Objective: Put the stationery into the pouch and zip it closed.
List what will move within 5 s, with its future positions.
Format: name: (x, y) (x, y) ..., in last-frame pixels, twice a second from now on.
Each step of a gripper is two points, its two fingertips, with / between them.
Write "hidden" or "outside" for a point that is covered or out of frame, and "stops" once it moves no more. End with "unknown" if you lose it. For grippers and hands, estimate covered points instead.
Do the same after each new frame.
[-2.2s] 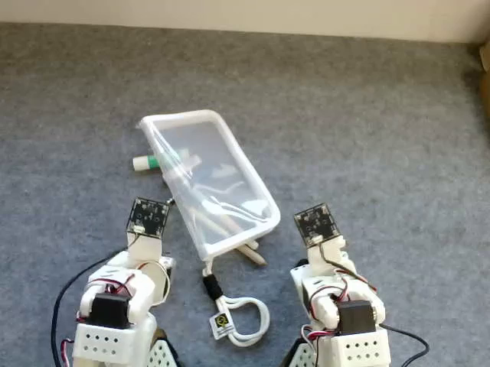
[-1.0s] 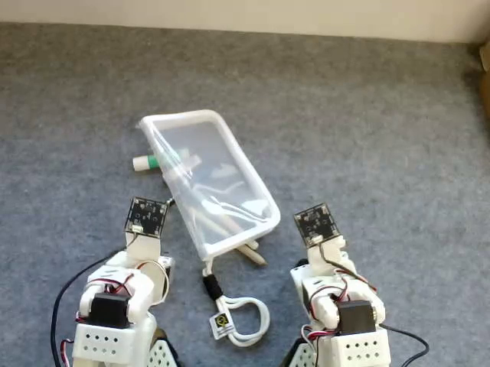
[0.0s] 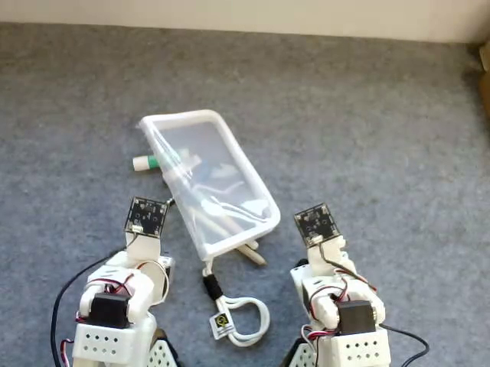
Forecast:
white coiled cable zipper pull: (237, 313) (237, 313) (237, 313) (237, 313) (237, 313) (237, 313) (237, 313) (237, 315) (241, 318) (244, 314) (244, 292)
left gripper: (149, 269)/(155, 269) (149, 269)/(155, 269) (120, 267)/(126, 267) (115, 265)/(121, 265) (111, 264)/(117, 264) (111, 264)/(117, 264) (111, 264)/(117, 264) (111, 264)/(117, 264) (111, 264)/(117, 264) (111, 264)/(117, 264) (122, 245)/(142, 242)
right gripper: (299, 263)/(305, 260) (299, 263)/(305, 260) (308, 261)/(314, 259) (303, 240)/(309, 237) (288, 230)/(296, 225) (241, 267)/(256, 254) (211, 291)/(237, 269) (210, 299)/(237, 277) (214, 298)/(233, 282) (217, 289)/(229, 281) (216, 266)/(228, 258)

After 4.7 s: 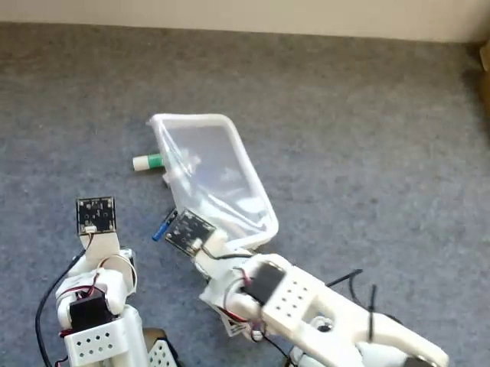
clear zipper pouch: (214, 182) (217, 175) (219, 169) (219, 168) (217, 166) (216, 162) (215, 158) (212, 157) (209, 158) (206, 159) (203, 158)
white coiled cable zipper pull: (244, 309) (243, 281) (245, 265) (245, 262) (244, 260) (246, 262) (249, 264) (254, 264) (261, 261) (268, 259) (275, 252)
left gripper: (111, 264)/(117, 264) (129, 232)/(158, 228) (136, 221)/(192, 223) (139, 221)/(201, 226) (145, 225)/(207, 230) (145, 219)/(202, 224) (144, 212)/(198, 218) (144, 208)/(187, 213) (143, 207)/(171, 210) (143, 205)/(155, 206) (142, 204)/(148, 204)
right gripper: (217, 284)/(229, 276) (215, 254)/(227, 246) (216, 241)/(230, 233) (216, 238)/(230, 230) (214, 238)/(228, 229) (216, 241)/(230, 232) (219, 243)/(233, 234) (224, 242)/(237, 233) (231, 239)/(244, 230) (238, 235)/(250, 226) (249, 227)/(261, 219)

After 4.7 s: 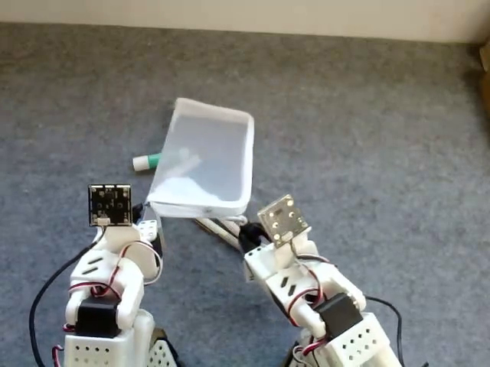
clear zipper pouch: (204, 159) (202, 158) (204, 159) (212, 163) (220, 166) (218, 171) (202, 178) (176, 173) (139, 184) (100, 198) (84, 203)
white coiled cable zipper pull: (270, 258) (279, 249) (284, 246) (283, 252) (282, 258) (277, 262) (265, 264) (251, 265) (208, 242) (170, 225) (161, 217)
left gripper: (142, 204)/(149, 204) (142, 203)/(148, 203) (144, 203)/(150, 203) (149, 204)/(155, 204) (154, 204)/(160, 204) (152, 202)/(158, 202) (140, 194)/(146, 196) (110, 190)/(116, 193) (75, 191)/(81, 192) (39, 200)/(45, 199) (24, 207)/(31, 205)
right gripper: (240, 233)/(253, 225) (255, 224)/(267, 216) (263, 220)/(275, 212) (260, 226)/(273, 217) (257, 233)/(271, 222) (255, 236)/(277, 221) (256, 236)/(295, 210) (264, 223)/(306, 199) (266, 220)/(306, 199) (266, 225)/(303, 206) (248, 224)/(281, 204)

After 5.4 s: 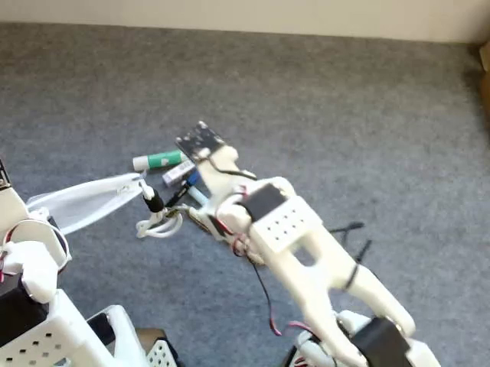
clear zipper pouch: (84, 203) (86, 204) (86, 204) (78, 207) stops
white coiled cable zipper pull: (159, 217) (153, 218) (154, 219) (147, 219) (145, 218) (145, 218) (145, 218) (145, 218) (145, 218) (145, 218) hidden
pastel blue and pink pen: (220, 216) hidden hidden hidden (242, 230) (243, 232) (246, 226) (242, 211) (214, 184) (171, 166) (135, 174)
beige pen: (224, 234) hidden hidden (220, 241) (243, 245) (250, 250) (251, 251) (251, 252) (251, 252) (251, 252) hidden
left gripper: (24, 207)/(31, 205) (27, 209)/(33, 207) (27, 209)/(33, 207) (20, 220)/(26, 217) stops
right gripper: (212, 222)/(244, 199) (201, 219)/(231, 197) (198, 223)/(226, 200) (196, 222)/(222, 201) (217, 216)/(231, 206) (223, 215)/(233, 208) (225, 208)/(235, 201) (224, 189)/(235, 183) (198, 162)/(212, 156) (156, 150)/(173, 142) (118, 160)/(136, 151)

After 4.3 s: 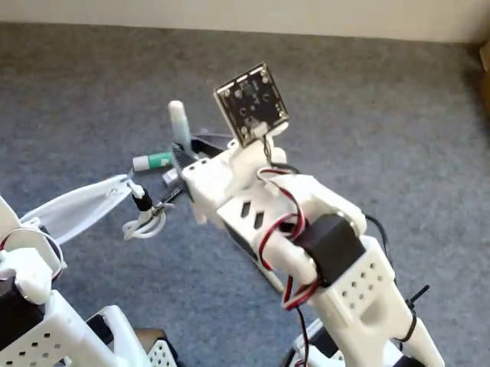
pastel blue and pink pen: (188, 162) (152, 171) (115, 179) (79, 187) (83, 197) (85, 207) (83, 214) (80, 214) stops
right gripper: (173, 145)/(190, 138) (136, 155)/(153, 147) (99, 166)/(116, 155) (61, 176)/(80, 164) (63, 190)/(80, 175) (66, 200)/(81, 181) (71, 198)/(88, 168) (95, 202)/(110, 174) (159, 186)/(176, 165) (213, 212)/(236, 194) (230, 237)/(253, 221)

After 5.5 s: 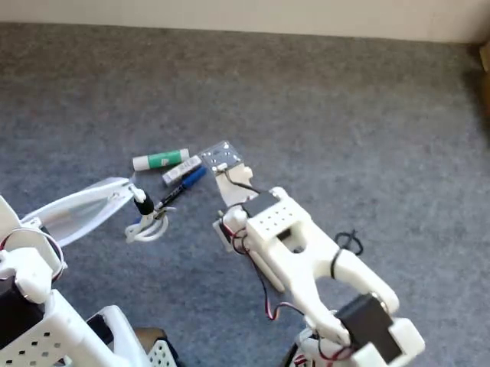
beige pen: (251, 252) (250, 253) (250, 255) (246, 242) (239, 225) (211, 203) (162, 191) (121, 187) (86, 184) (75, 185) (67, 188)
right gripper: (231, 247)/(254, 230) (234, 240)/(245, 232) (235, 239)/(245, 232) (230, 225)/(240, 218) (221, 205)/(234, 198) (191, 185)/(207, 175) (141, 181)/(158, 166) (97, 179)/(117, 161) (61, 176)/(84, 156) (53, 176)/(76, 157) (45, 178)/(65, 161)

